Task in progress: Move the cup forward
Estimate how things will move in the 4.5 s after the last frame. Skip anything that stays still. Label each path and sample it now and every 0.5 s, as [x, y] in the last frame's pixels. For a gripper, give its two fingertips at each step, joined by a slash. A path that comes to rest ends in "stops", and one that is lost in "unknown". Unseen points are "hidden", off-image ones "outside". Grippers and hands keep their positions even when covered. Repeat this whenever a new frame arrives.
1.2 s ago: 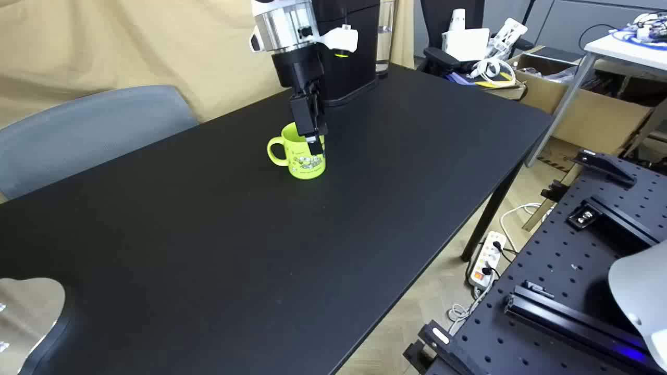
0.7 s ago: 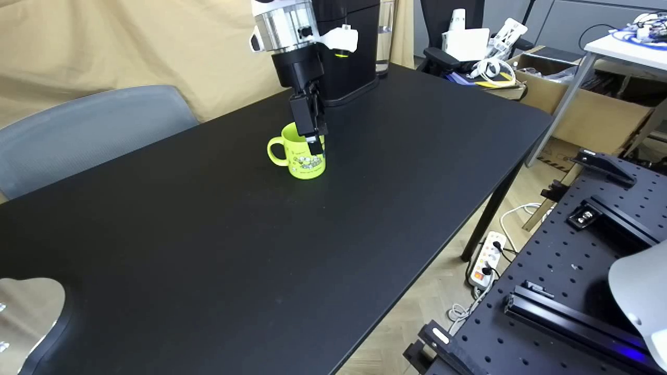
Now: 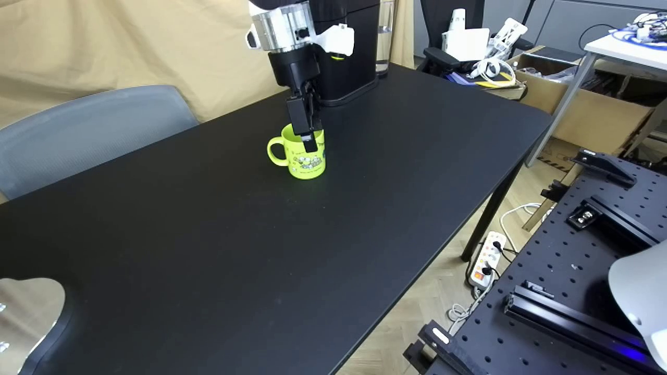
lime green mug: [302, 150] [302, 150] [302, 150] [302, 150] [302, 150] [302, 148] [301, 145] [316, 152] [332, 159] [348, 167]
black robot gripper: [312, 151]/[307, 141] [278, 143]/[274, 132] [270, 144]/[266, 133] [283, 149]/[278, 138] [296, 160]/[294, 148] [299, 160]/[298, 149] [298, 156]/[299, 147] [313, 162]/[314, 154] [329, 170]/[332, 161] [345, 177]/[348, 169]

